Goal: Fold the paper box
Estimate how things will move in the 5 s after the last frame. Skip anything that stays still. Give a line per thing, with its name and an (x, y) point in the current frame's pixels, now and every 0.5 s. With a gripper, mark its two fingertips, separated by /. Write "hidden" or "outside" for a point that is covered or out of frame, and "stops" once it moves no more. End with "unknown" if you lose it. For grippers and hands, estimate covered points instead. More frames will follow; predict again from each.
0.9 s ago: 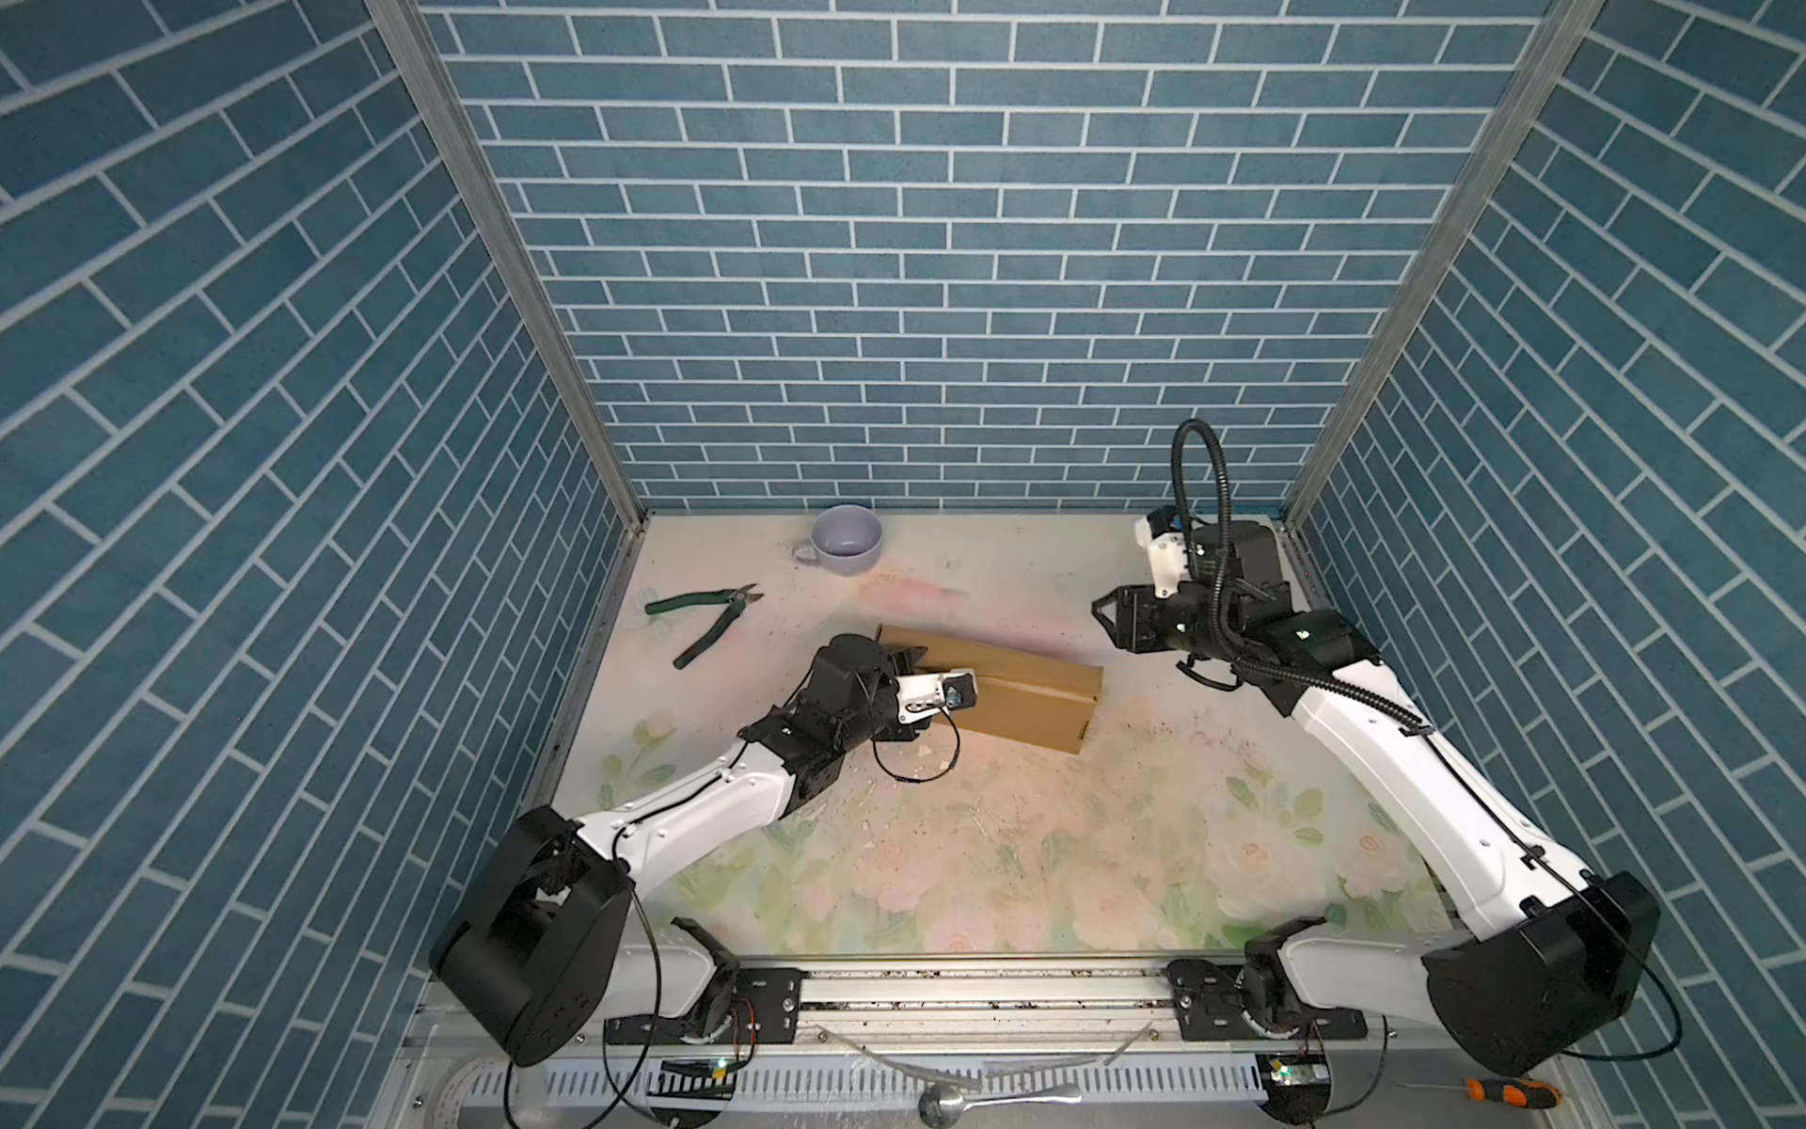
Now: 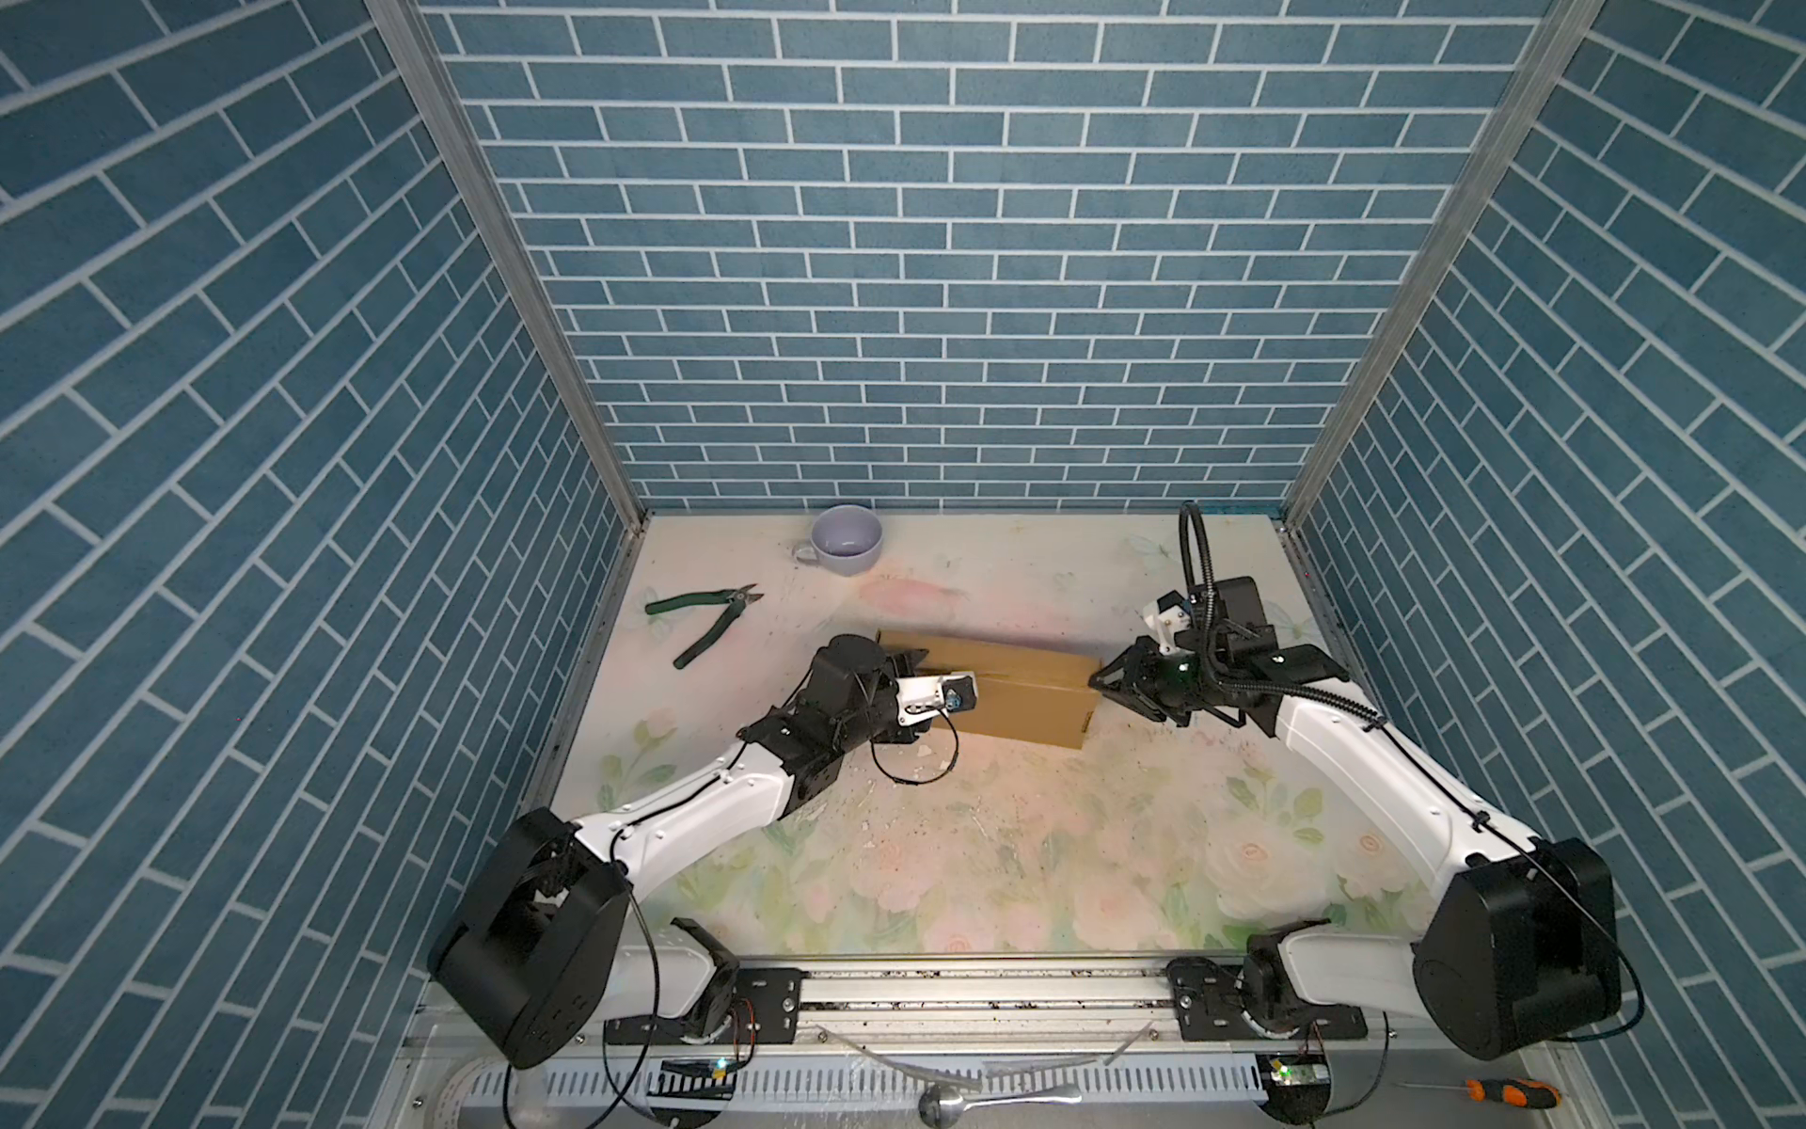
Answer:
brown cardboard box: (988, 689) (988, 689) (988, 691) (985, 692) (979, 692) (967, 704) (950, 725) stops
robot's left gripper: (926, 659)/(934, 698) (926, 659)/(934, 698) (925, 655)/(938, 711) (861, 609)/(902, 663) (814, 591)/(850, 602) (812, 613)/(846, 612) (802, 650)/(841, 647) (799, 722)/(840, 712) (712, 666)/(779, 661) (677, 692)/(746, 682) (687, 677)/(759, 669)
robot's right gripper: (1092, 682)/(1104, 691) (1098, 683)/(1113, 695) (1083, 654)/(1127, 674) (1042, 632)/(1091, 622) (1015, 657)/(1058, 639) (988, 731)/(1018, 699) (1018, 749)/(1059, 720) (1042, 714)/(1085, 722) (1188, 636)/(1248, 648) (1262, 686)/(1322, 708) (1256, 670)/(1313, 690)

